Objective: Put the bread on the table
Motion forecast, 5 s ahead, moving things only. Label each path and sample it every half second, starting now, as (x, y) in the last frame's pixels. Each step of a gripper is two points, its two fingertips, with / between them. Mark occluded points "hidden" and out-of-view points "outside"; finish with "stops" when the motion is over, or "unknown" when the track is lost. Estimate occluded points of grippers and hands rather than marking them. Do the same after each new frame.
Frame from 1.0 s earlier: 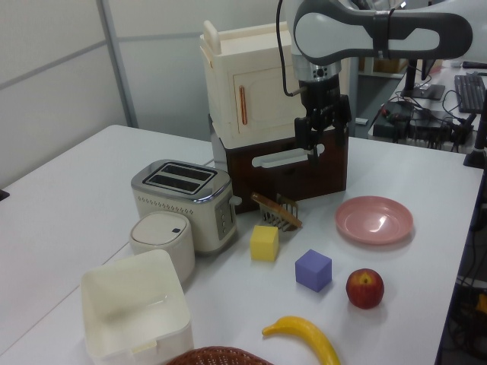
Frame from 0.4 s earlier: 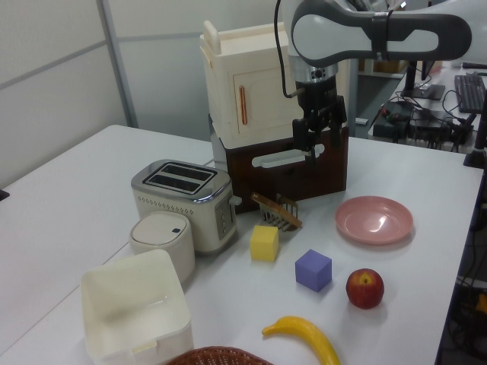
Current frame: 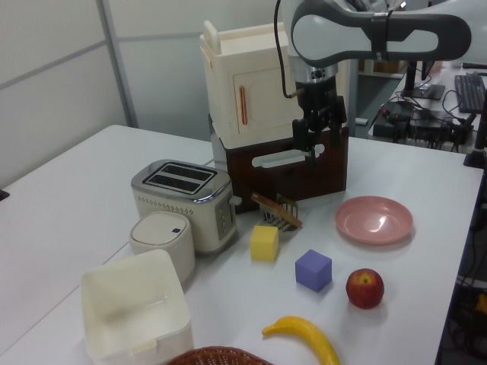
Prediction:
gripper: (335, 147)/(312, 165) (308, 176)/(282, 195) (277, 223)/(250, 250) (271, 290)/(248, 329) (258, 341)/outside (239, 350)/outside outside outside outside outside outside

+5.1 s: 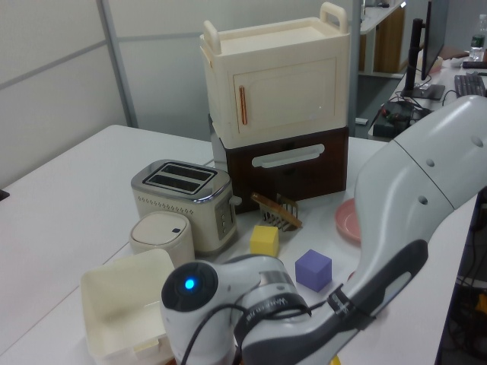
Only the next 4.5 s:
orange-topped bread loaf: hidden (215, 354) (218, 330) (243, 254) (263, 231) (267, 243) (274, 266) (280, 285) stops
gripper: outside (217, 361)/outside (218, 331)/(213, 336) (243, 255)/(238, 260) (263, 231)/(260, 235) (268, 243)/(264, 247) (276, 230)/(255, 256) (287, 200)/(261, 227) (328, 147)/(303, 166) (328, 146)/(304, 163)

